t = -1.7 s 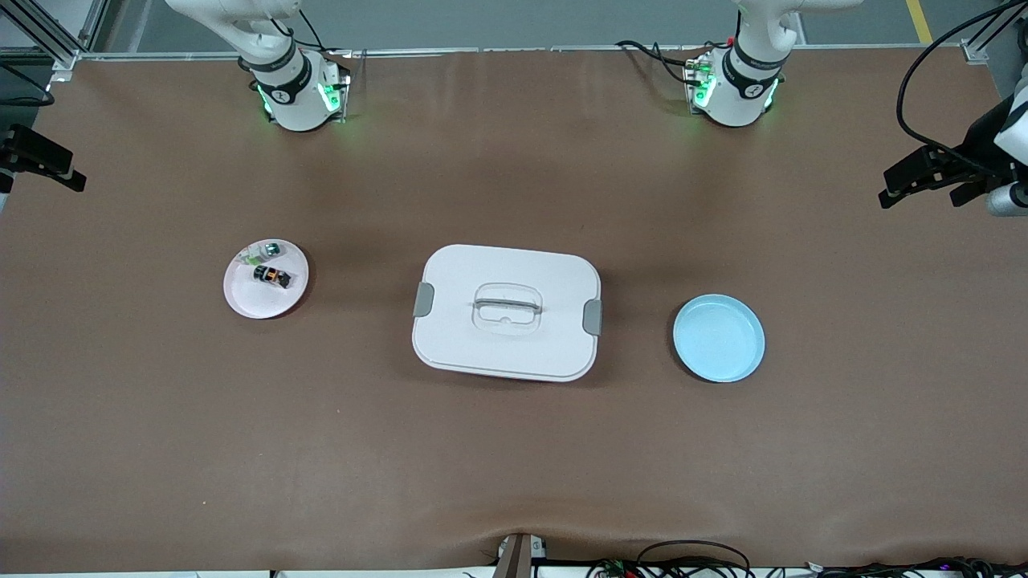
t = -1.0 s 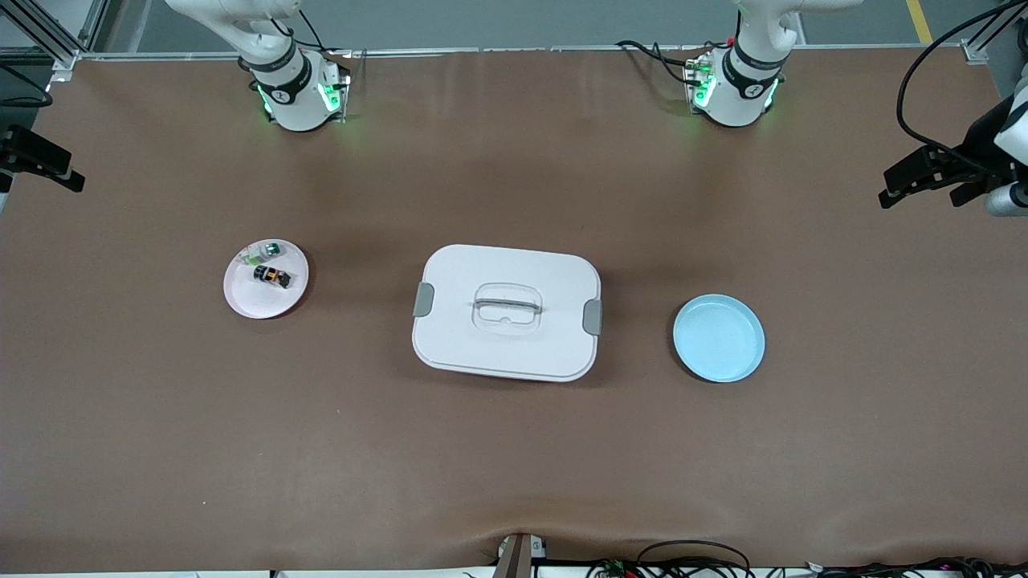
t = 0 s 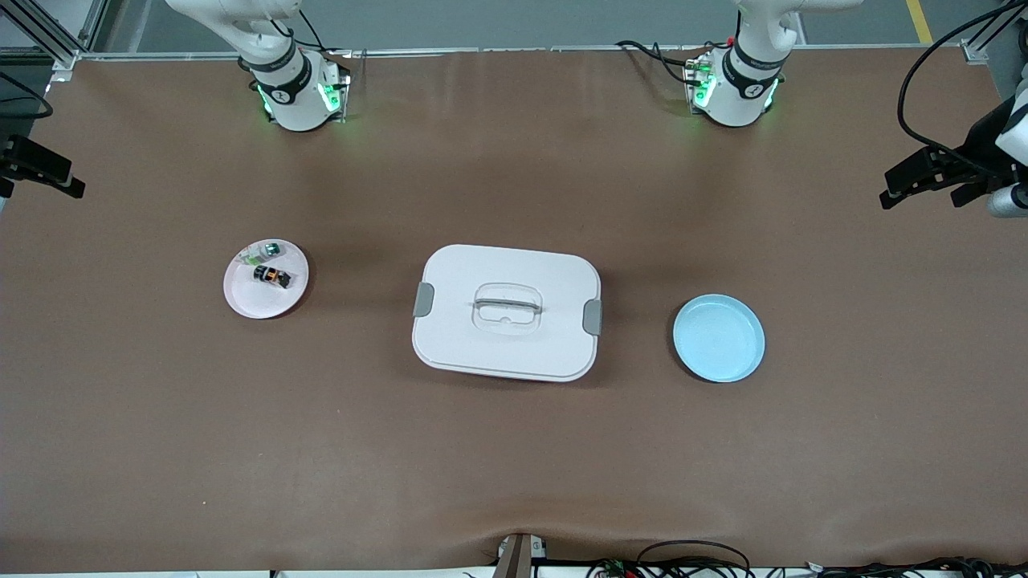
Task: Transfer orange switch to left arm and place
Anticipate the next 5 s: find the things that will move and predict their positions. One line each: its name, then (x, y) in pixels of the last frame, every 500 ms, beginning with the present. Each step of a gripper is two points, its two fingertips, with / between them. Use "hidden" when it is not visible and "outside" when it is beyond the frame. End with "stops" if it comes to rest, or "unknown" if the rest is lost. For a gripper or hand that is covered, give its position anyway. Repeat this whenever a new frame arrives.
robot's right gripper: (14, 191)/(80, 192) (39, 218)/(99, 221) (71, 262)/(125, 267) (137, 295)/(184, 302) (186, 276)/(226, 290) (222, 273)/(259, 288) (229, 274)/(264, 288) (237, 274)/(272, 288) stops

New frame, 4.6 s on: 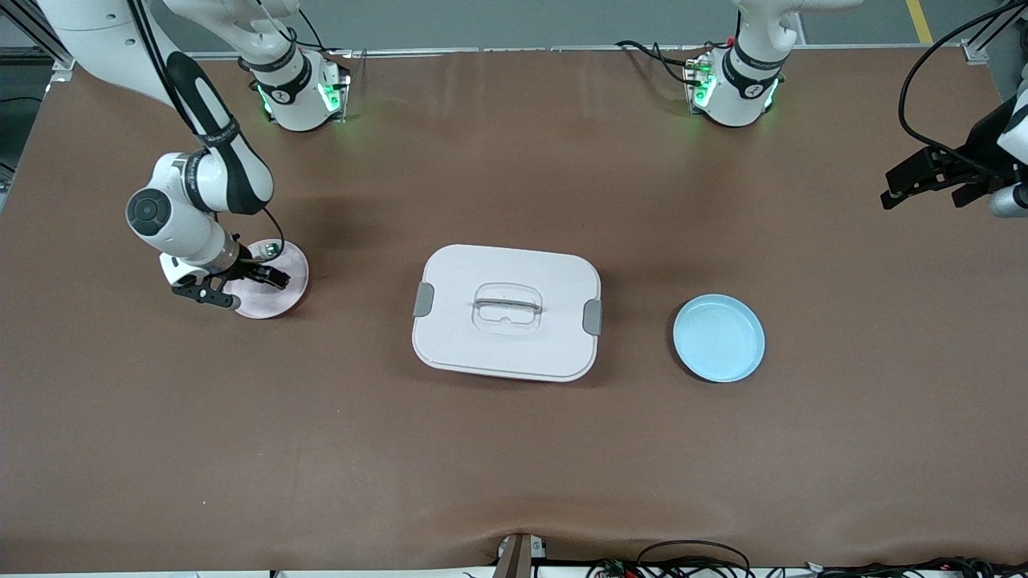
orange and black switch: (271, 276) (271, 276) (270, 276) (270, 276) (270, 279) (300, 284) (390, 294) (475, 319) (523, 331) (549, 316) (573, 297)
robot's left gripper: (886, 204)/(952, 202) (881, 200)/(946, 199) (857, 203)/(918, 204) (827, 209)/(874, 211) (811, 214)/(849, 216) (789, 193)/(814, 201) (757, 181)/(777, 193) (685, 178)/(713, 191) (626, 194)/(657, 206) (620, 233)/(652, 245) (613, 252)/(644, 263)
robot's right gripper: (242, 275)/(279, 285) (243, 276)/(280, 285) (250, 277)/(278, 285) (251, 276)/(278, 283) (255, 271)/(280, 284) (287, 271)/(308, 294) (380, 277)/(396, 308) (469, 298)/(475, 336) (526, 308)/(521, 350) (566, 280)/(561, 323) (579, 269)/(572, 313)

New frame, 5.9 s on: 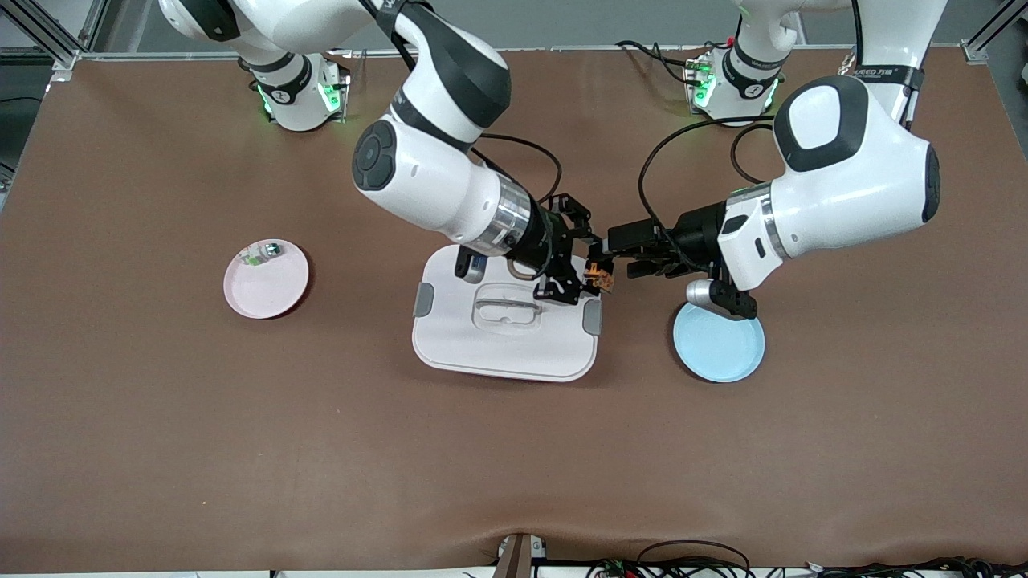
orange and black switch: (598, 275) (604, 271) (604, 271) (602, 270) (596, 268) (599, 272) (622, 273) (675, 259) (743, 237) (776, 242) (777, 272)
robot's left gripper: (591, 255)/(626, 271) (593, 266)/(628, 280) (592, 268)/(624, 280) (592, 270)/(608, 277) (587, 268)/(603, 274) (586, 272)/(602, 277) (604, 278)/(621, 276) (659, 273)/(675, 262) (759, 253)/(768, 232) (792, 262)/(795, 238) (793, 288)/(791, 267)
robot's right gripper: (601, 248)/(595, 292) (607, 245)/(600, 289) (608, 244)/(601, 288) (608, 247)/(601, 290) (608, 241)/(599, 297) (593, 243)/(586, 303) (509, 239)/(526, 294) (348, 240)/(385, 280) (194, 237)/(247, 255) (80, 242)/(140, 246) (53, 241)/(116, 243)

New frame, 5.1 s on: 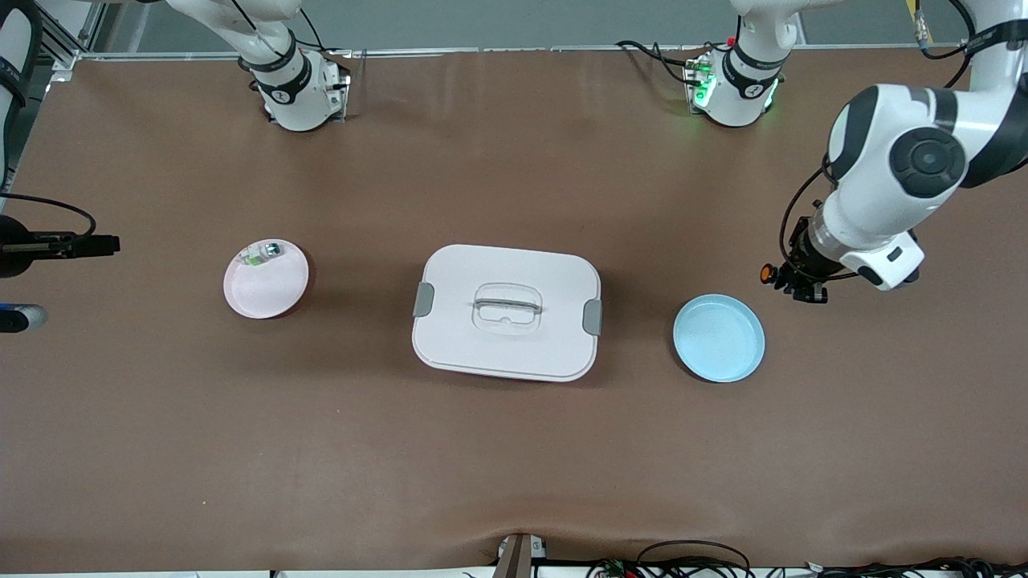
orange and black switch: (777, 276) (759, 297) (740, 311) (730, 317) (725, 320) stops
robot's left gripper: (791, 290)/(789, 269) (770, 309)/(768, 289) (750, 323)/(747, 304) (739, 327)/(736, 309) (733, 330)/(730, 313) (728, 332)/(726, 315) (726, 332)/(724, 315) (726, 335)/(724, 313) (736, 355)/(730, 314) (755, 363)/(745, 321) (740, 350)/(746, 308)
robot's right gripper: (52, 241)/(115, 242) (27, 233)/(91, 237) outside/(62, 217) outside/(63, 222) (16, 213)/(83, 216) (26, 201)/(92, 204) (20, 209)/(86, 212) (13, 205)/(80, 208) stops

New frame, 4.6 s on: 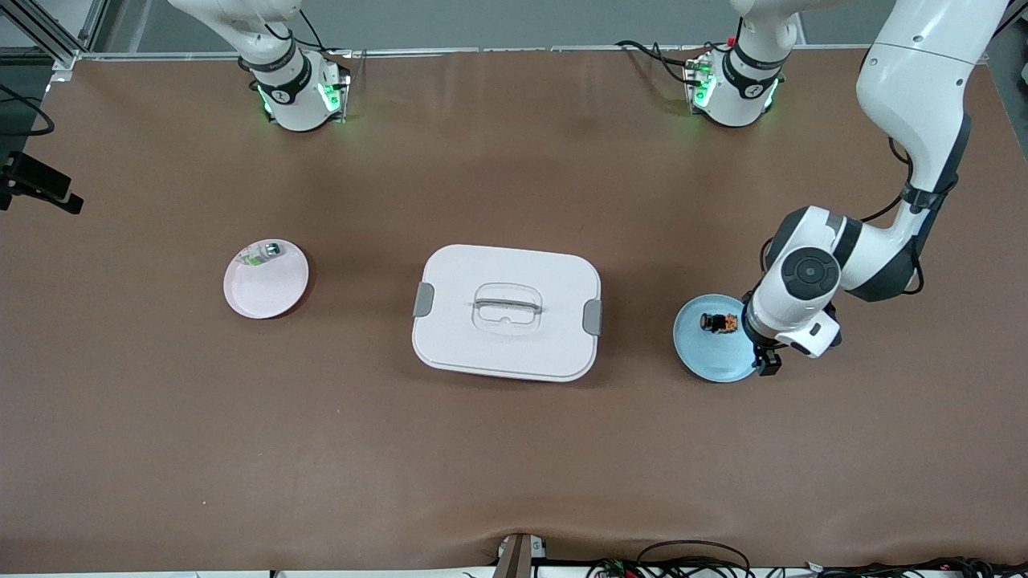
robot's left gripper: (758, 364)/(748, 321) (738, 346)/(746, 305) (729, 323)/(760, 297) (735, 310)/(776, 302) (764, 309)/(809, 302) (802, 287)/(852, 281) (836, 251)/(896, 247) (863, 235)/(928, 231) (880, 220)/(950, 218) stops

